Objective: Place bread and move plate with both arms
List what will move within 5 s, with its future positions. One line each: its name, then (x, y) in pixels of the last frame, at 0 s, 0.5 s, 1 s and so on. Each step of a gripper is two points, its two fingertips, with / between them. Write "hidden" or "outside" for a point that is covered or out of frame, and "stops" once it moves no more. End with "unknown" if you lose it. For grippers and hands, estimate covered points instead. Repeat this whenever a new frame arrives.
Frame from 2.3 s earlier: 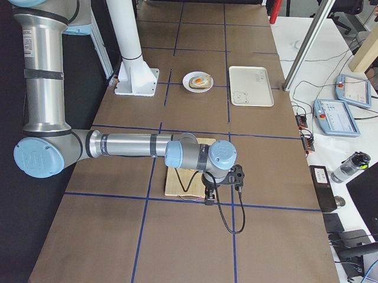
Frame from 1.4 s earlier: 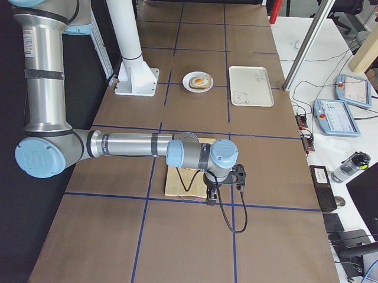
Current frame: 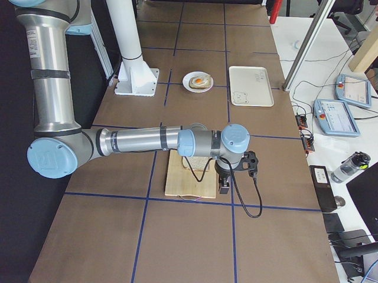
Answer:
robot's right gripper: (220, 167)/(220, 188) (210, 158)/(209, 177) (205, 153)/(203, 170) (201, 156)/(198, 171) (198, 161)/(195, 174) (197, 164)/(194, 175) (196, 166)/(194, 175) (195, 169)/(194, 172) (195, 170)/(195, 171) (196, 167)/(196, 168) (197, 164)/(197, 164)

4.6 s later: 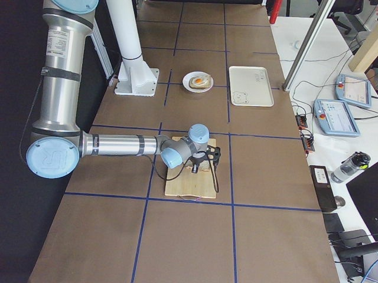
plain bread slice: (197, 163) (198, 160) (205, 151) (213, 142) (226, 114) (232, 85) (218, 74) (206, 70) (201, 78) stops
robot's right gripper: (196, 167)/(196, 168) (197, 164)/(197, 164) (199, 161)/(199, 161) (207, 150)/(207, 150) (224, 120)/(224, 121) (227, 79)/(227, 80) (207, 67)/(207, 68) (195, 75)/(195, 75) (195, 80)/(195, 81) (196, 81)/(196, 82) (200, 73)/(199, 84)

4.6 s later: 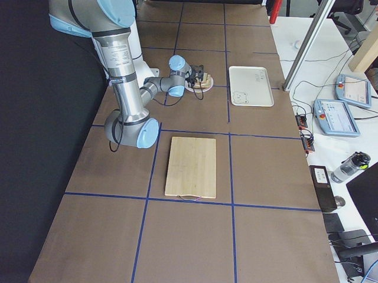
robot's left gripper: outside outside (219, 5)/(218, 9) (217, 22)/(218, 23) (214, 35)/(218, 34) (207, 50)/(211, 48) (200, 59)/(203, 58) (196, 70)/(198, 69) (194, 74)/(196, 73) (193, 76)/(194, 76) (192, 78)/(194, 78)
robot's right gripper: (196, 80)/(196, 82) (201, 72)/(200, 84) (211, 74)/(210, 87) (215, 90)/(217, 101) (218, 108)/(221, 120) (217, 128)/(222, 142) (219, 139)/(223, 155) (220, 140)/(224, 157) (220, 143)/(223, 159) stops

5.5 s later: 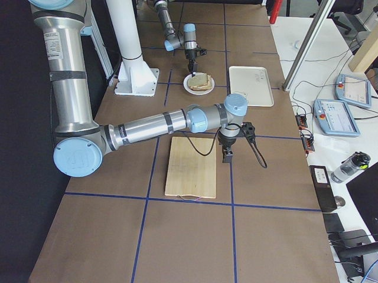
plain bread slice: (200, 81) (213, 78) (226, 76) (239, 73) (251, 75) (256, 76) stops
white round plate: (198, 84) (211, 81) (225, 78) (238, 75) (250, 77) (254, 78) stops
robot's left gripper: (193, 78)/(194, 78) (195, 74)/(195, 73) (205, 70)/(206, 70) (225, 72)/(226, 72) (242, 75)/(243, 74) (242, 77)/(243, 76) (229, 71)/(239, 68) (227, 46)/(234, 48) (227, 16)/(230, 22) outside/(222, 3) outside/(211, 0)
robot's right gripper: (221, 145)/(224, 162) (220, 149)/(223, 166) (216, 158)/(218, 176) (205, 172)/(208, 191) (202, 175)/(205, 195) (202, 175)/(205, 195) (203, 175)/(206, 194) (203, 175)/(206, 195) (204, 178)/(205, 199) (203, 181)/(204, 201) (201, 183)/(202, 204)

